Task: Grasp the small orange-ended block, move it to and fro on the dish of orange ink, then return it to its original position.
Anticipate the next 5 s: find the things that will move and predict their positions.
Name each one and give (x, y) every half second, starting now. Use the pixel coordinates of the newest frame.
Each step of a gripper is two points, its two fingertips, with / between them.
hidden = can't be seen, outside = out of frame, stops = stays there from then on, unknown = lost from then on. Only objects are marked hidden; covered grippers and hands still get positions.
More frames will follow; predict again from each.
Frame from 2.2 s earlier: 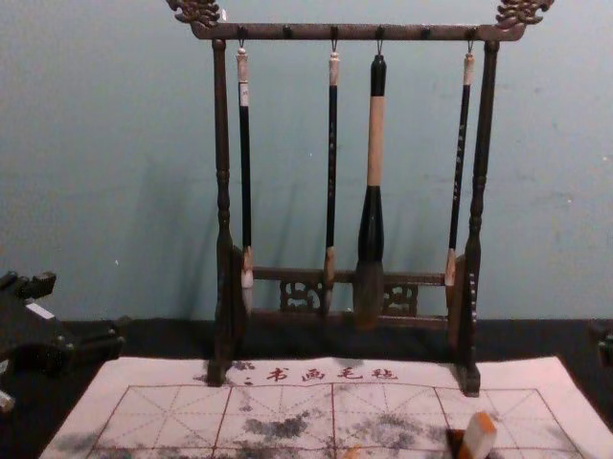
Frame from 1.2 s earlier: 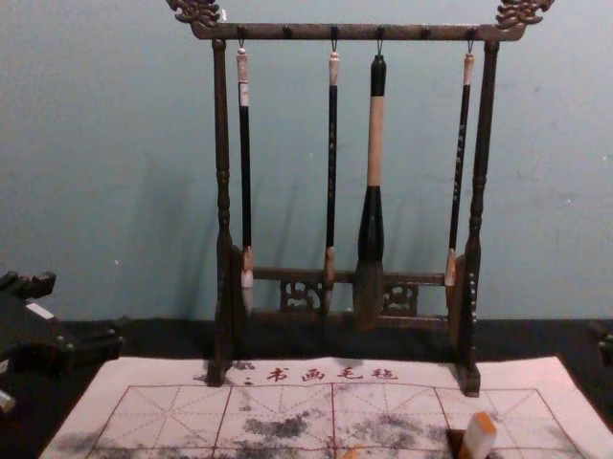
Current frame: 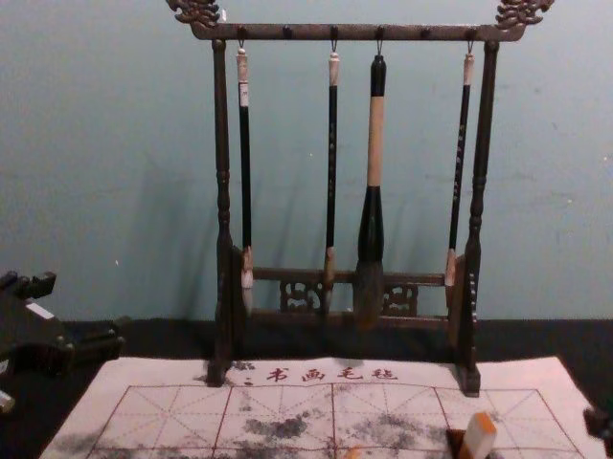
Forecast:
small orange-ended block: (476, 441) (476, 441) (476, 441) (476, 441) (476, 441) (476, 441) (476, 442) (476, 443) (483, 426) (468, 414) (419, 408)
robot's right gripper: (593, 419)/outside outside/(594, 425) (458, 453)/(529, 415) (434, 427)/(506, 395) (431, 432)/(503, 399) (436, 429)/(498, 400) (454, 420)/(482, 407) (466, 417)/(477, 412) (470, 404)/(481, 399) (492, 346)/(503, 342) (452, 314)/(462, 309)

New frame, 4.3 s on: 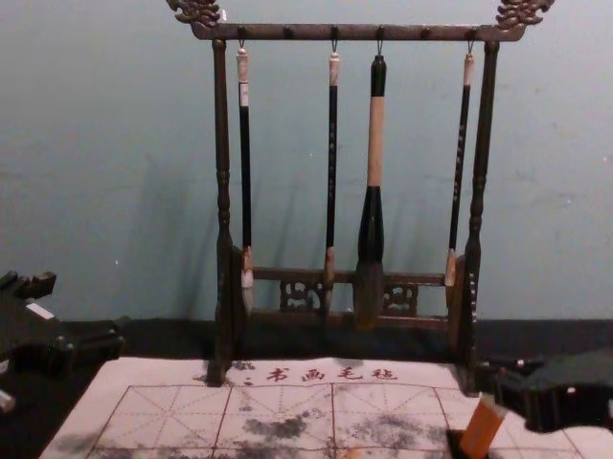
small orange-ended block: (488, 416) (439, 410) (390, 404) (351, 417) (341, 437) (341, 447) (343, 447) (352, 452) (345, 454) (334, 456) (322, 457)
robot's right gripper: (484, 372)/(495, 368) (478, 316)/(488, 312) (397, 328)/(405, 321) (338, 385)/(346, 375) (327, 407)/(334, 397) (328, 419)/(335, 409) (329, 419)/(337, 409) (339, 422)/(346, 412) (350, 433)/(357, 422) (337, 446)/(344, 435) (306, 443)/(314, 432)

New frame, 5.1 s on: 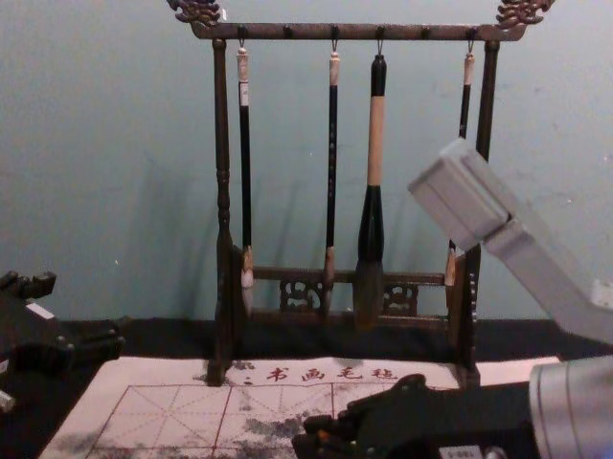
small orange-ended block: (320, 457) (331, 452) (343, 447) (358, 449) (369, 455) (352, 457) (335, 457) (323, 455) (328, 451) (340, 450) (354, 453)
robot's right gripper: (303, 443)/(311, 432) (302, 429)/(310, 419) (323, 417)/(331, 408) (350, 421)/(357, 411) (358, 435)/(365, 424) (340, 448)/(347, 437) (317, 453)/(325, 441) (304, 437)/(312, 427) (314, 419)/(322, 409) (328, 420)/(335, 410) (343, 417)/(350, 408)

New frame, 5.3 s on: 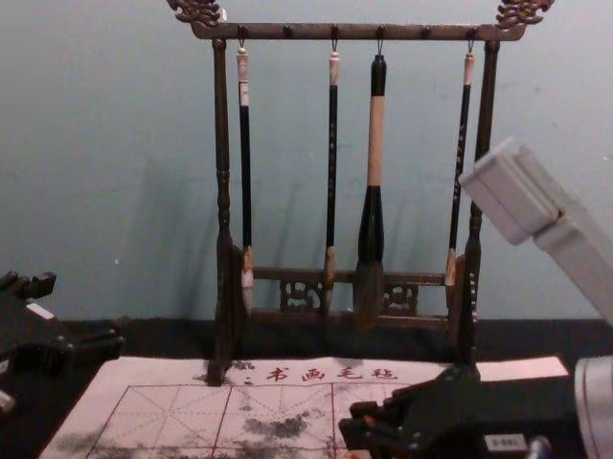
small orange-ended block: (363, 454) (356, 456) (344, 457) (333, 455) (336, 450) (341, 437) (386, 376) (465, 372) (496, 398) (497, 409) (492, 413)
robot's right gripper: (349, 426)/(356, 416) (346, 436)/(353, 426) (329, 442)/(336, 432) (310, 436)/(318, 426) (321, 419)/(329, 410) (327, 411)/(335, 403) (368, 331)/(376, 324) (468, 317)/(476, 313) (492, 348)/(501, 345) (495, 359)/(504, 356) (487, 364)/(496, 361)

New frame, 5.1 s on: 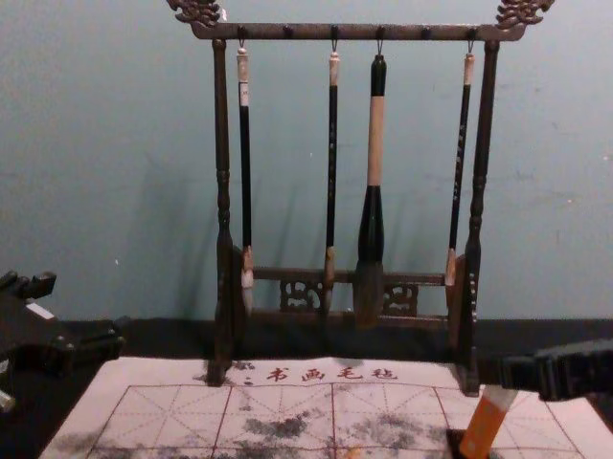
small orange-ended block: (490, 414) (487, 418) (484, 425) (478, 434) (476, 438) (476, 435) (478, 433) stops
robot's right gripper: (486, 366)/(495, 364) (481, 369)/(490, 366) (480, 381)/(489, 378) (468, 402)/(477, 398) (466, 406)/(475, 402) (453, 409)/(481, 397) (438, 416)/(495, 391) (475, 299)/(545, 280) (540, 342)/outside stops

